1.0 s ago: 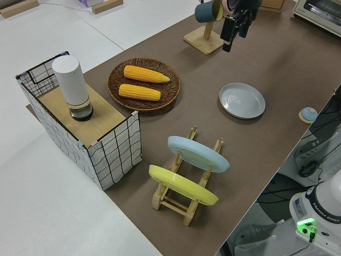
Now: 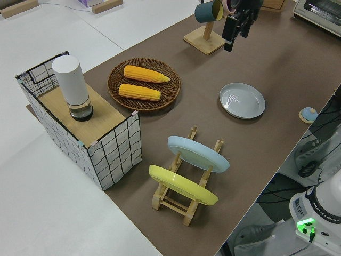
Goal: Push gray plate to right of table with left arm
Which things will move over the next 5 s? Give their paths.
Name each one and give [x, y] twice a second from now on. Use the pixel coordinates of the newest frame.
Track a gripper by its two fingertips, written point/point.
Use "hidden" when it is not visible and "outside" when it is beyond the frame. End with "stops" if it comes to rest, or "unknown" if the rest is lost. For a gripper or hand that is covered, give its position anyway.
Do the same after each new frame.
gray plate: [242, 101] [242, 101] [242, 101] [242, 101] [242, 101] [242, 101] [242, 101] [242, 101] [243, 99] [247, 93] [256, 82]
black robot gripper: [228, 51]/[244, 37] [232, 63]/[246, 48] [232, 79]/[246, 64] [231, 95]/[244, 81] [228, 109]/[241, 94] [226, 118]/[239, 103] [226, 119]/[239, 104] [229, 117]/[234, 110] [232, 114]/[234, 111] [237, 108]/[239, 105] [248, 97]/[250, 94]

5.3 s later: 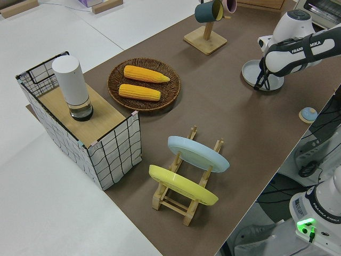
gray plate: [263, 75] [271, 67] [279, 59] [285, 51] [288, 47] stops
black robot gripper: [256, 89]/[258, 86] [266, 80]/[268, 78] [276, 72]/[278, 69] [283, 64]/[285, 61] [285, 60]/[288, 56] [283, 59]/[288, 52] [281, 58]/[288, 48] [271, 56]/[279, 44] [256, 54]/[265, 40] [242, 56]/[254, 42] [228, 58]/[243, 43]

